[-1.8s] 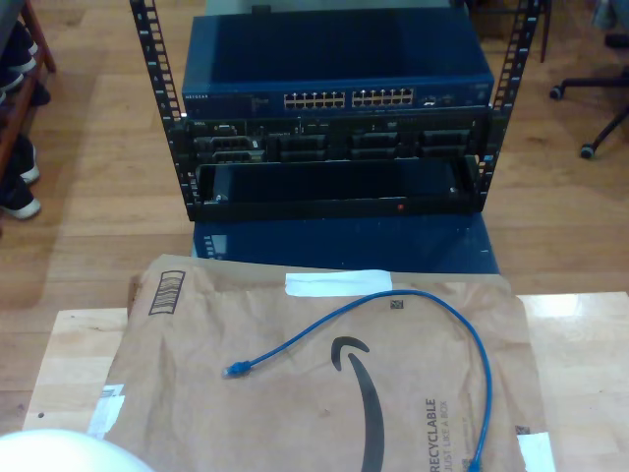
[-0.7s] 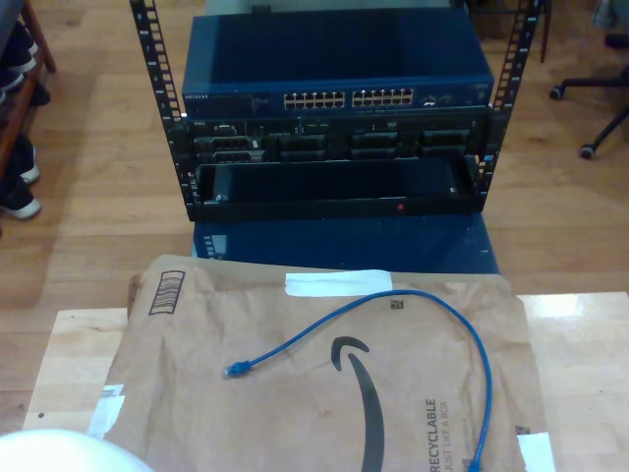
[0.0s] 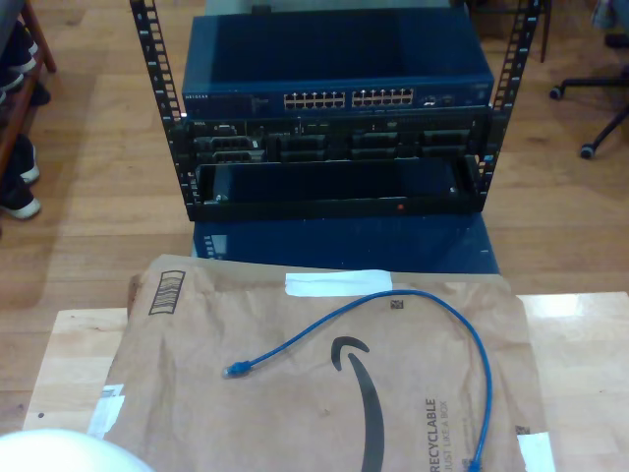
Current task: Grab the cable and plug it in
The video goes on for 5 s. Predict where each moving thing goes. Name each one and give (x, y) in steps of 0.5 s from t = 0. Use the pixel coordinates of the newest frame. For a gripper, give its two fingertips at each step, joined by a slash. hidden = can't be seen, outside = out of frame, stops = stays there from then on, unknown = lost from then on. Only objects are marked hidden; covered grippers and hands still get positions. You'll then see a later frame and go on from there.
blue ethernet cable: (392, 346) (392, 346) (392, 346) (392, 346) (392, 346) (392, 346) (392, 346) (392, 346) (392, 346) (399, 347) (410, 348)
robot's left gripper: outside outside outside outside outside outside outside (53, 458)/(74, 401) (147, 424)/(156, 371) (150, 416)/(156, 363) (149, 417)/(156, 364)
robot's right gripper: outside outside outside outside outside outside outside (608, 303)/outside (360, 308)/(382, 361) (272, 322)/(294, 368) (276, 335)/(292, 368)

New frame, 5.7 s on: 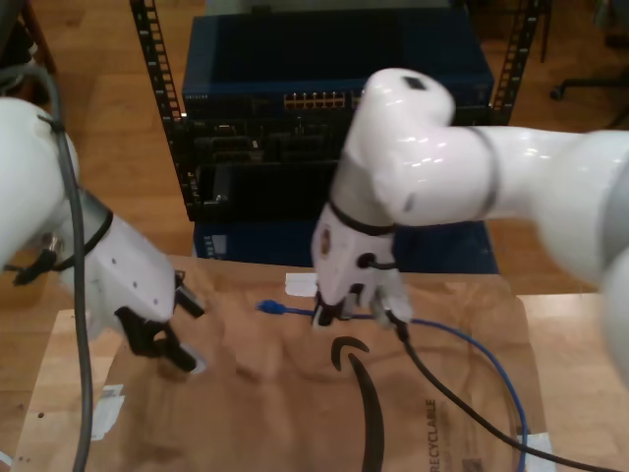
blue ethernet cable: (427, 350) (405, 344) (385, 334) (381, 334) (383, 338) (383, 340) (383, 341) (383, 342) (379, 340) (377, 343) (365, 326)
robot's left gripper: (194, 366)/(195, 316) (247, 291)/(256, 241) (244, 278)/(260, 220) (247, 281)/(263, 229) (253, 274)/(264, 238) (249, 260)/(256, 234) (251, 259)/(256, 239) (253, 259)/(257, 244) (259, 263)/(260, 257) (262, 273)/(265, 269) (219, 243)/(224, 242)
robot's right gripper: (323, 316)/(324, 321) (326, 303)/(327, 308) (321, 281)/(321, 285) (322, 281)/(323, 286) (322, 290)/(323, 294) (320, 293)/(321, 297) (318, 295)/(319, 299) (317, 296)/(318, 300) (317, 284)/(323, 306) (345, 186)/(350, 257) (289, 179)/(298, 265)

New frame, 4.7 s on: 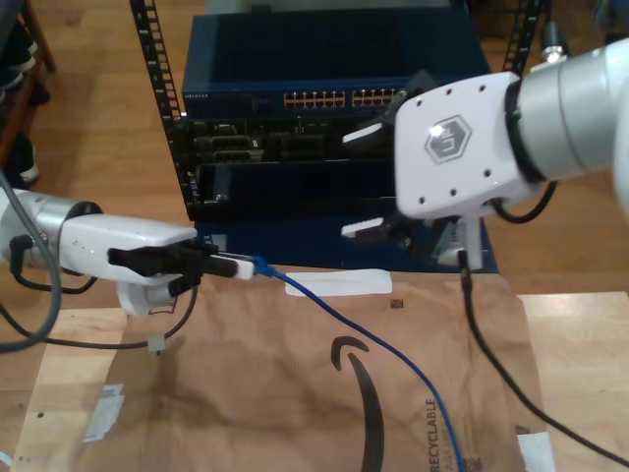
blue ethernet cable: (375, 344) (364, 324) (366, 323) (366, 323) (367, 320) (363, 310) (362, 307) (361, 304) (360, 301) (361, 301) (404, 295)
robot's left gripper: (249, 274)/(252, 272) (213, 244)/(218, 244) (210, 244)/(216, 244) (211, 247)/(217, 247) (208, 243)/(214, 243) (197, 225)/(205, 225) (192, 213)/(200, 212) (193, 214)/(200, 213) (194, 215)/(202, 214) (195, 215)/(203, 215) (174, 217)/(211, 214)
robot's right gripper: (359, 147)/(359, 227) (287, 169)/(296, 259) (255, 198)/(268, 286) (238, 199)/(251, 281) (236, 195)/(246, 271) (228, 183)/(239, 263) (223, 177)/(234, 255) (225, 180)/(231, 232) (224, 187)/(228, 228) (222, 193)/(226, 229) (226, 202)/(226, 214)

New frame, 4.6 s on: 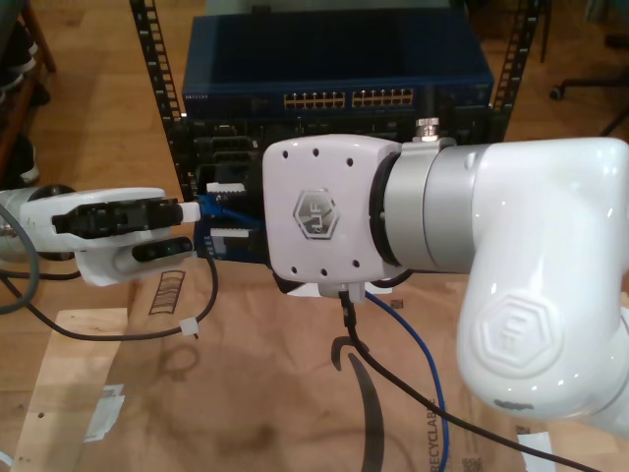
blue ethernet cable: (362, 301) (415, 294) (468, 287) (507, 315) (507, 326) (509, 324) (511, 321) (517, 321) (503, 339) (489, 345) (476, 347)
robot's left gripper: (195, 215)/(203, 214) (168, 216)/(214, 213) (110, 245)/(143, 236) outside/(8, 408) outside outside outside outside stops
robot's right gripper: (222, 195)/(226, 228) (226, 202)/(226, 214) (337, 137)/(335, 147) (414, 142)/(413, 150) (441, 144)/(440, 152) (446, 154)/(445, 162) (450, 168)/(450, 176) (455, 168)/(455, 176) (446, 195)/(445, 202) (401, 210)/(402, 216) (382, 212)/(384, 218)

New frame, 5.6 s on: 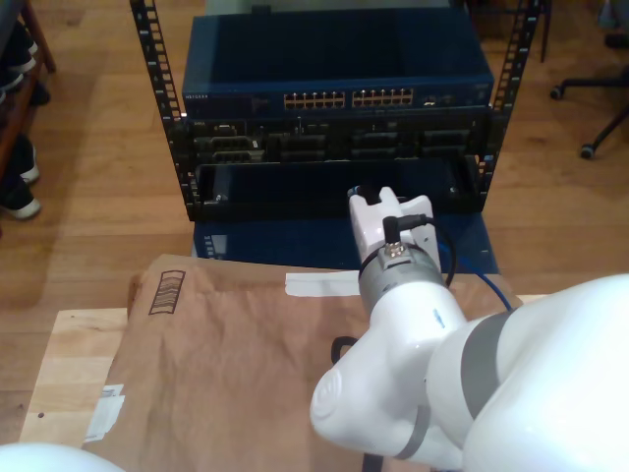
blue ethernet cable: (460, 348) (452, 331) (450, 319) (462, 304) (461, 283) (469, 278) (468, 277) (463, 276) (460, 266) (458, 257) (458, 260)
robot's right gripper: (364, 198)/(366, 205) (364, 172)/(366, 179) (364, 158)/(366, 165) (397, 146)/(398, 153) (410, 118)/(410, 125) (429, 129)/(429, 136) (449, 124)/(449, 130) (435, 127)/(434, 133) (424, 117)/(424, 122) (421, 111)/(420, 116) (419, 109)/(418, 114)

